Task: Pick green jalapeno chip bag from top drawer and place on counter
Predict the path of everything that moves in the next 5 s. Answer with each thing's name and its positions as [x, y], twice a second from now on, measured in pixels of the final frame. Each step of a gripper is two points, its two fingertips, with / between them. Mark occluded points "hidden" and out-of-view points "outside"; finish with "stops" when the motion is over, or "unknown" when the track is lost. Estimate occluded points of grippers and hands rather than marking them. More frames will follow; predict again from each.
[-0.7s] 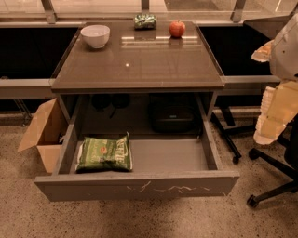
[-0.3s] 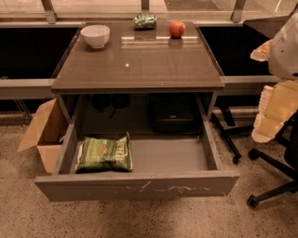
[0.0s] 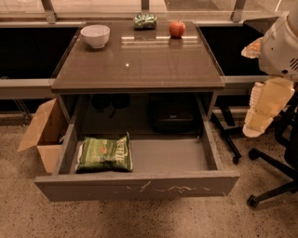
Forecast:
robot gripper: [243, 53]/[250, 134] [200, 52]/[208, 122] [181, 55]/[190, 120] [166, 64]/[175, 126] [140, 78]/[148, 135] [121, 88]/[127, 141] [110, 97]/[118, 148] [100, 107]/[109, 154] [95, 115]/[103, 158] [92, 120]/[99, 161] [91, 123]/[98, 164]

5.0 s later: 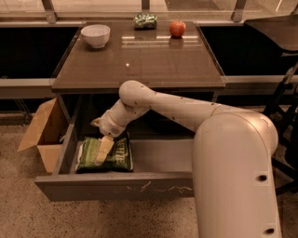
green jalapeno chip bag: [104, 154] [105, 154] [107, 151] [111, 146] [115, 142] [124, 125] [128, 119] [137, 99] [146, 78] [153, 50] [161, 35]
robot gripper: [91, 123]/[98, 164] [88, 133]/[93, 159] [89, 133]/[93, 150] [93, 128]/[95, 139] [96, 124]/[98, 128] [109, 104]/[111, 109] [114, 97]/[116, 102] [125, 74]/[126, 80] [136, 51]/[136, 57] [145, 19]/[144, 26] [153, 4]/[152, 11]

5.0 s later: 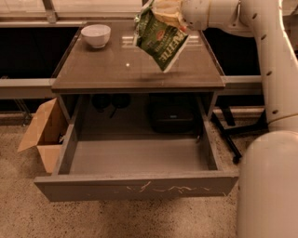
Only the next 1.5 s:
green jalapeno chip bag: [161, 35] [164, 33] [155, 47] [144, 60]
robot gripper: [153, 4]/[152, 11] [157, 2]/[156, 8] [162, 0]/[155, 17] [167, 0]/[153, 26]

